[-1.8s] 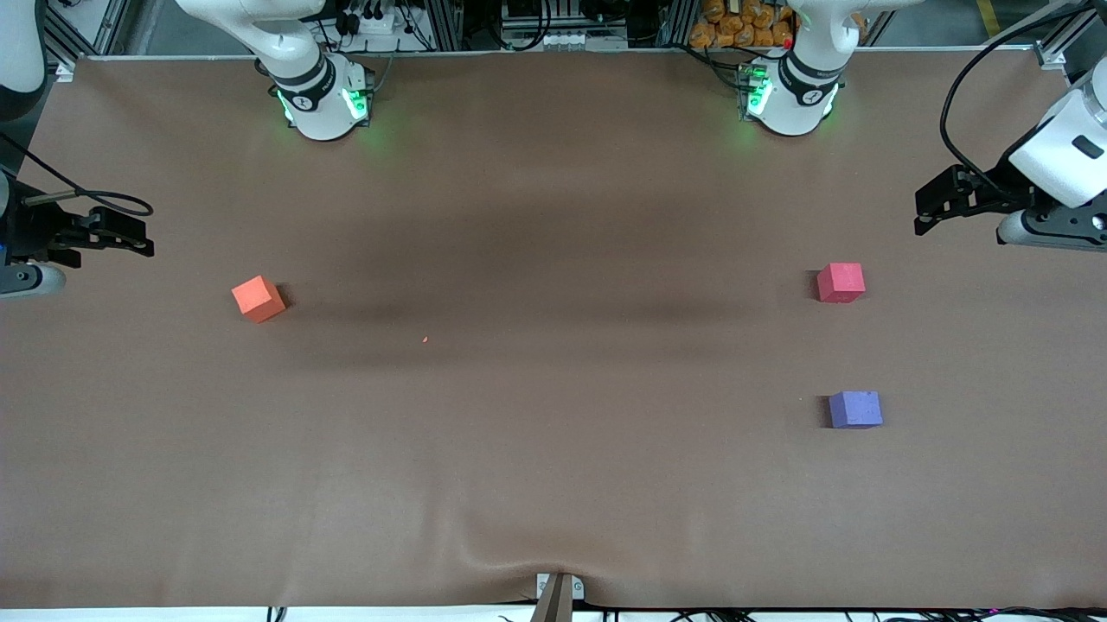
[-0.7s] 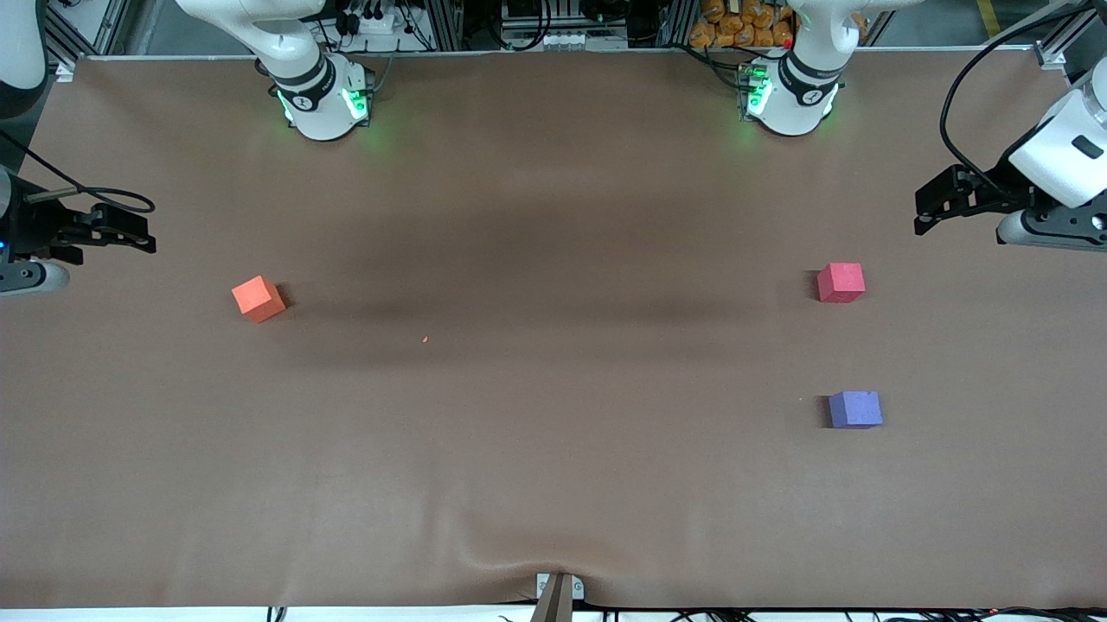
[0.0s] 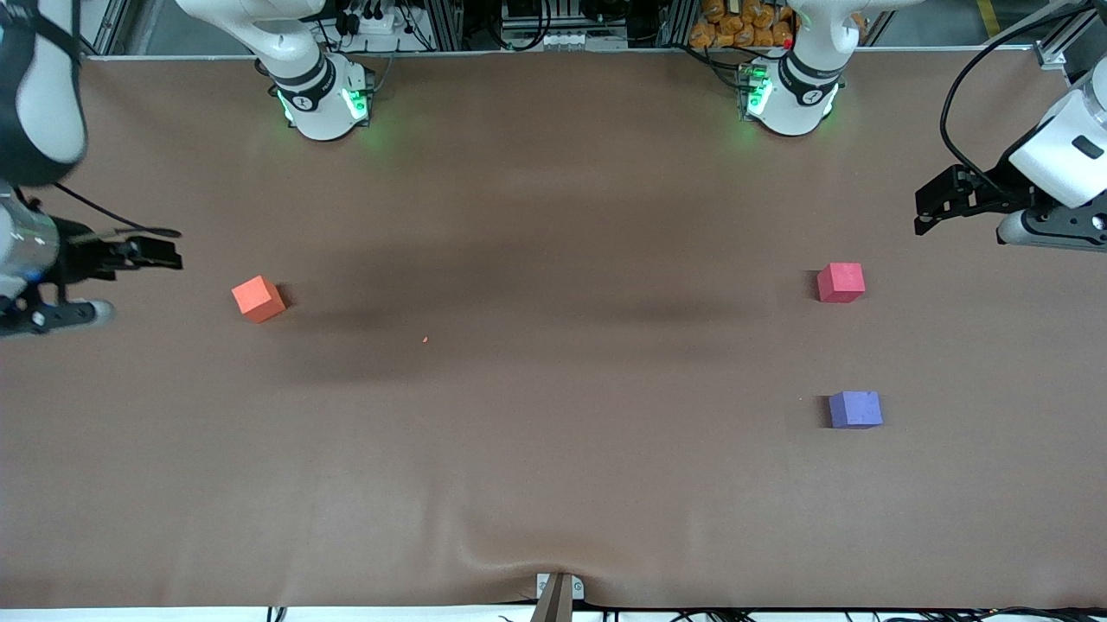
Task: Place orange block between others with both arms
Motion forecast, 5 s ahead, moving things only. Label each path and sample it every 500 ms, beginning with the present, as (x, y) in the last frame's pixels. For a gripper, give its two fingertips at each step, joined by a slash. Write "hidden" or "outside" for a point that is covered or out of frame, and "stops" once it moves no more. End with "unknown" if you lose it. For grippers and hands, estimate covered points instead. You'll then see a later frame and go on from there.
orange block: (259, 299) (259, 299) (259, 299) (259, 299) (259, 299) (259, 299) (259, 299) (259, 302) (259, 306) (268, 315) (338, 314)
robot's right gripper: (119, 274)/(179, 263) (170, 327)/(221, 313) (203, 341)/(242, 320) (218, 327)/(254, 305) (224, 319)/(260, 295) (227, 312)/(262, 289) (230, 308)/(264, 285) (238, 306)/(269, 284) (247, 303)/(267, 289) (243, 320)/(265, 306) (312, 322)/(333, 310)

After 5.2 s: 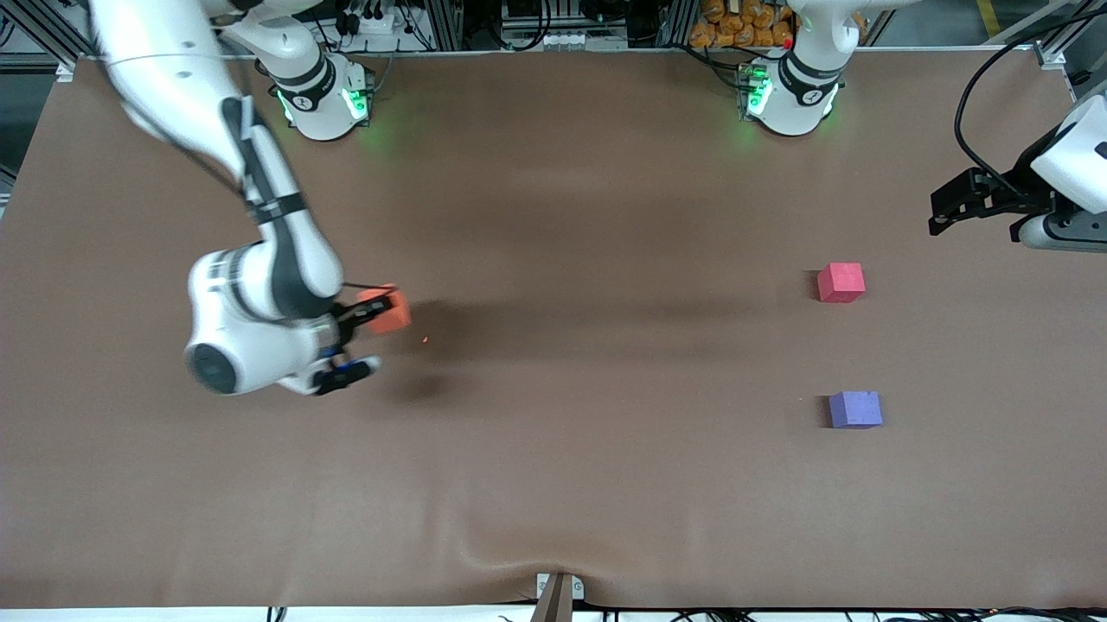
orange block: (384, 309) (466, 296) (548, 282) (602, 282) stops
robot's left gripper: (934, 230)/(1008, 234) (934, 230)/(1008, 234) (932, 229)/(1007, 234) (932, 229)/(1006, 234) (842, 204)/(910, 220) (795, 202)/(857, 224) (735, 234)/(796, 232) (686, 240)/(743, 227) (642, 285)/(691, 266) (602, 293)/(645, 271) (592, 299)/(630, 277)
robot's right gripper: (369, 311)/(391, 301) (493, 285)/(518, 280) (579, 267)/(605, 268) (584, 268)/(618, 270) (556, 286)/(596, 290) (425, 302)/(473, 303) (293, 303)/(343, 309) (172, 302)/(226, 300) (131, 299)/(191, 296) (132, 300)/(192, 296) (123, 304)/(186, 298)

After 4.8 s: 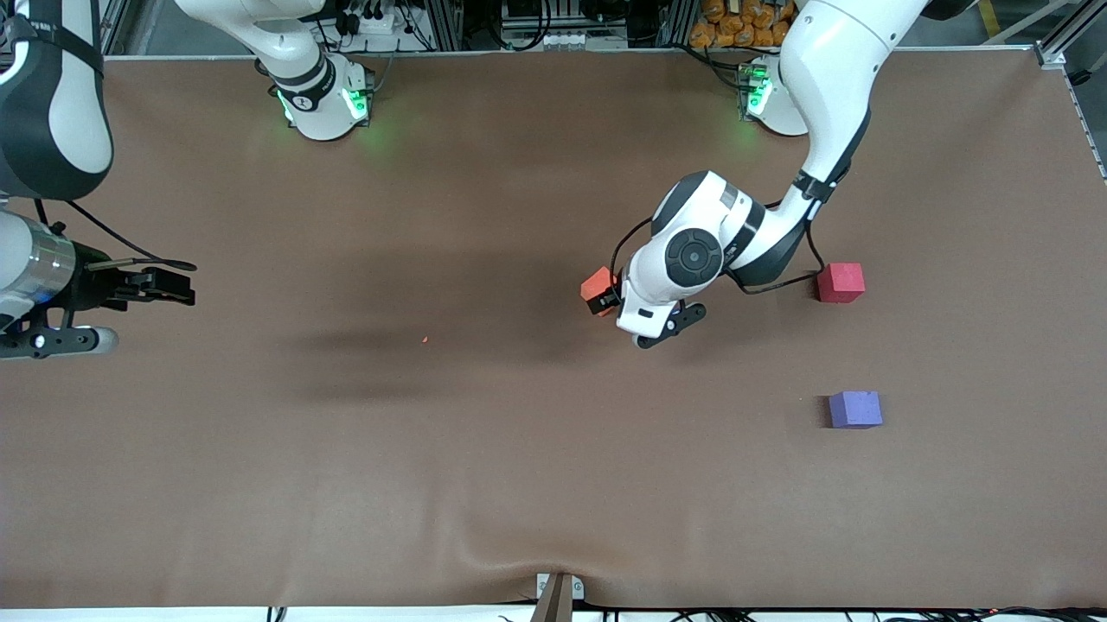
orange block: (602, 290) (603, 291) (604, 292) (605, 292) (608, 293) (633, 304) (678, 324) (729, 345) (785, 360) (824, 357) (850, 341)
robot's left gripper: (600, 302)/(640, 280) (580, 293)/(617, 270) (586, 294)/(624, 273) (587, 294)/(623, 273) (594, 291)/(616, 280) (609, 300)/(630, 290) (652, 318)/(675, 308) (718, 342)/(743, 336) (777, 357)/(803, 355) (835, 353)/(862, 355) (856, 333)/(882, 334)

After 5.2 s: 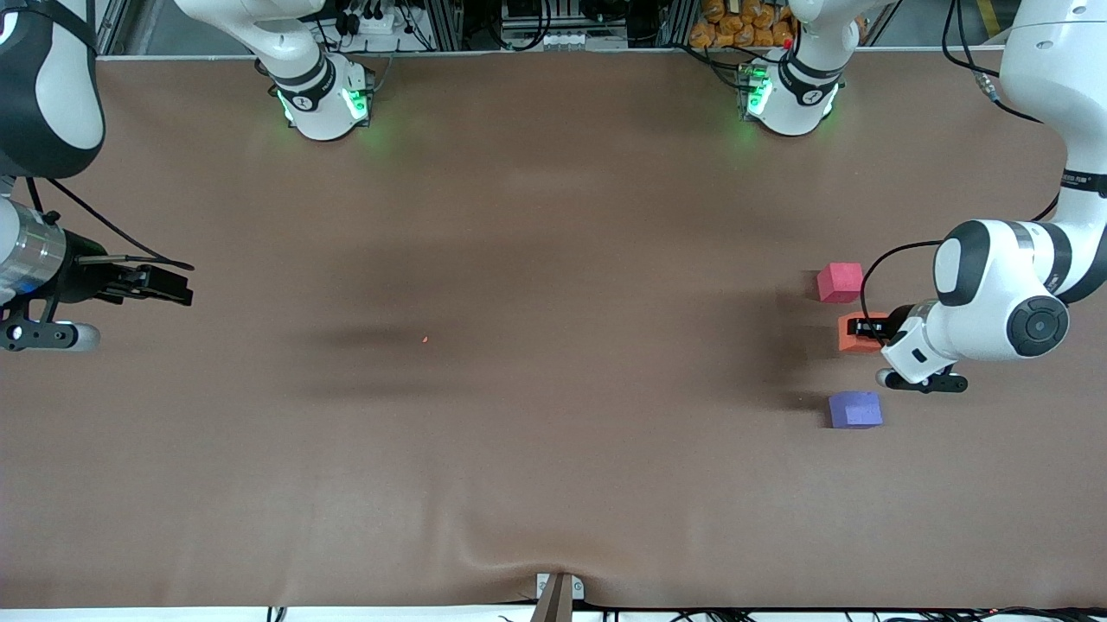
robot's left gripper: (852, 329)/(878, 330) (852, 331)/(877, 331) (846, 336)/(870, 336) (843, 339)/(867, 340) (836, 346)/(879, 346) (853, 352)/(899, 353) (827, 306)/(885, 307) (852, 249)/(919, 248) (877, 207)/(953, 207) (926, 181)/(1004, 179) (928, 183)/(1006, 180)

